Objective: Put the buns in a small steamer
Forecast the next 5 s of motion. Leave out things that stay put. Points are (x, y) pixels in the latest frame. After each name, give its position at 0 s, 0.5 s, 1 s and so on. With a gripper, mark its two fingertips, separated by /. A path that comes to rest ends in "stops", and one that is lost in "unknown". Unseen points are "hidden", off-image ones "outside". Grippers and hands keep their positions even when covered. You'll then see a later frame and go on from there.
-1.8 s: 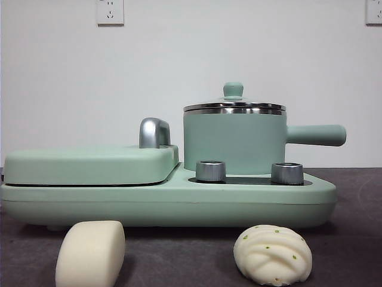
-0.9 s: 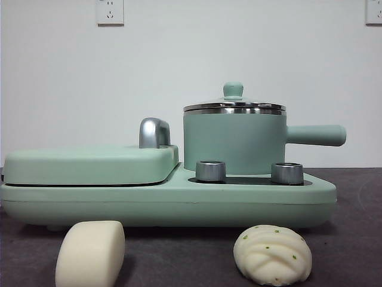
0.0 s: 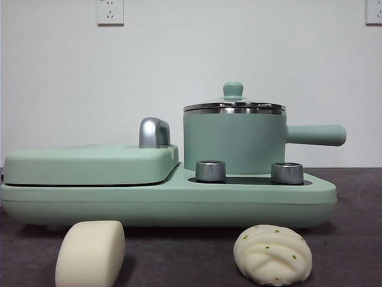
glass lid with green knob: (235, 100) (235, 100) (235, 100) (235, 100) (235, 100) (235, 100) (235, 100) (235, 100) (226, 93) (193, 60) (140, 43)
left gripper: outside outside (78, 0)/(64, 9) (148, 7)/(131, 18) (217, 35)/(198, 46) (243, 66)/(223, 74) (248, 88)/(226, 93) (246, 93)/(230, 96) (236, 81)/(224, 84) (204, 41)/(191, 45) (154, 21)/(141, 25)

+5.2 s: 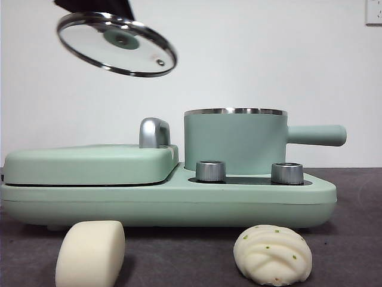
glass lid with green knob: (117, 44) (70, 61) (71, 51) (70, 51) (66, 52) (63, 52) (64, 52) (65, 49) stops
plain white bun: (90, 256) (90, 256) (90, 256) (90, 256) (91, 256) (106, 226) (172, 89) (222, 54) (220, 99) hidden hidden
left gripper: (134, 21)/(120, 25) (92, 44)/(76, 46) (93, 34)/(77, 37) (91, 34)/(76, 37) (86, 35)/(72, 38) (84, 36)/(69, 39) (85, 35)/(70, 38) (87, 33)/(72, 36) stops
right gripper: outside (243, 15)/(259, 32) (130, 103)/(160, 109) (62, 225)/(105, 202) (67, 266)/(110, 240) (95, 233)/(127, 214) (162, 81)/(192, 85) (214, 46)/(240, 52) (210, 96)/(234, 96) (205, 116)/(231, 115) (206, 15)/(233, 18)

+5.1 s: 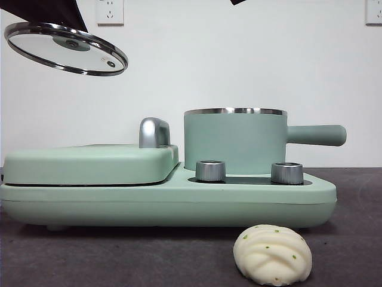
twisted bun with green flecks: (273, 255) (273, 255) (273, 255) (273, 255) (273, 252) (276, 208) (283, 41) (259, 39) hidden hidden hidden
right gripper: (206, 0)/(233, 4) (217, 3)/(250, 28) (244, 131)/(279, 137) (249, 191)/(286, 185) (254, 235)/(293, 220) (258, 209)/(300, 196) (265, 33)/(308, 35) (243, 49)/(275, 49) (234, 111)/(260, 111) (226, 59)/(255, 65) (234, 24)/(267, 34)

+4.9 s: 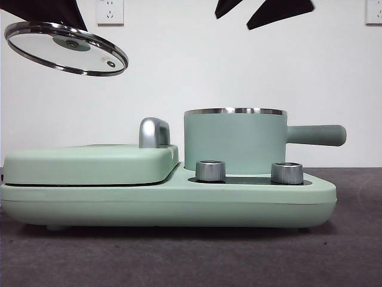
glass lid with green knob: (66, 49) (75, 47) (137, 50) (206, 66) (228, 79) (233, 89) (236, 95) (235, 98) (236, 100) stops
left gripper: (88, 32)/(73, 35) (94, 29)/(80, 32) (150, 29)/(136, 33) (215, 49)/(202, 54) (238, 65)/(225, 70) (242, 76)/(230, 81) (246, 83)/(233, 88) (245, 88)/(232, 92) (246, 92)/(233, 96) (248, 93)/(228, 96) (229, 70)/(202, 77)
right gripper: (217, 17)/(248, 28) (303, 49)/(338, 57) (378, 16)/(381, 27) outside outside outside outside outside outside outside outside

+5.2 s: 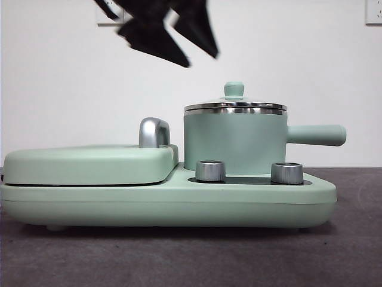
left gripper: (217, 57)/(189, 66) (134, 51)/(103, 67) (75, 69)/(42, 88) (53, 63)/(28, 79) (41, 67)/(34, 74) (37, 61)/(33, 66) outside outside outside outside outside
right gripper: outside (364, 33)/(373, 58) (291, 65)/(324, 89) (263, 73)/(287, 91) (267, 72)/(275, 80) (268, 72)/(273, 78) (268, 72)/(273, 78) (268, 72)/(273, 78) (267, 72)/(273, 78) (313, 62)/(318, 68) outside

